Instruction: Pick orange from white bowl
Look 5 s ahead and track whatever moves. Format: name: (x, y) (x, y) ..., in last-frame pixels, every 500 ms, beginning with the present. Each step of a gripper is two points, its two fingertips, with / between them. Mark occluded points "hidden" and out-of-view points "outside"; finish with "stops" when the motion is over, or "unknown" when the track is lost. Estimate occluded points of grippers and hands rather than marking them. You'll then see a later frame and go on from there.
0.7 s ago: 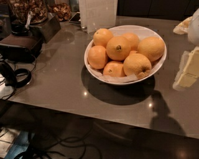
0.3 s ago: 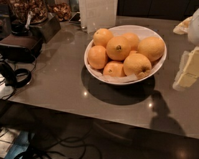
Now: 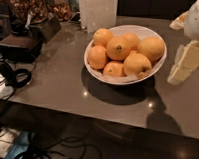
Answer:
robot gripper: (172, 82)/(171, 26) (152, 68)/(154, 19) (143, 64)/(146, 19) (134, 64)/(138, 23) (119, 65)/(122, 28) (118, 65)/(121, 31) (116, 66)/(119, 32) (115, 67)/(118, 34) (113, 64)/(117, 37) (113, 60)/(115, 39) (112, 59)/(115, 39)

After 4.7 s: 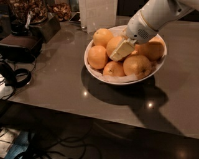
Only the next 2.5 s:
orange: (118, 48) (118, 48) (118, 47) (117, 47) (121, 39) (133, 31)
robot gripper: (113, 59)/(115, 40) (112, 59)/(115, 39) (112, 58)/(114, 39) (111, 57)/(113, 38) (115, 50)/(116, 29) (129, 43)/(128, 18)

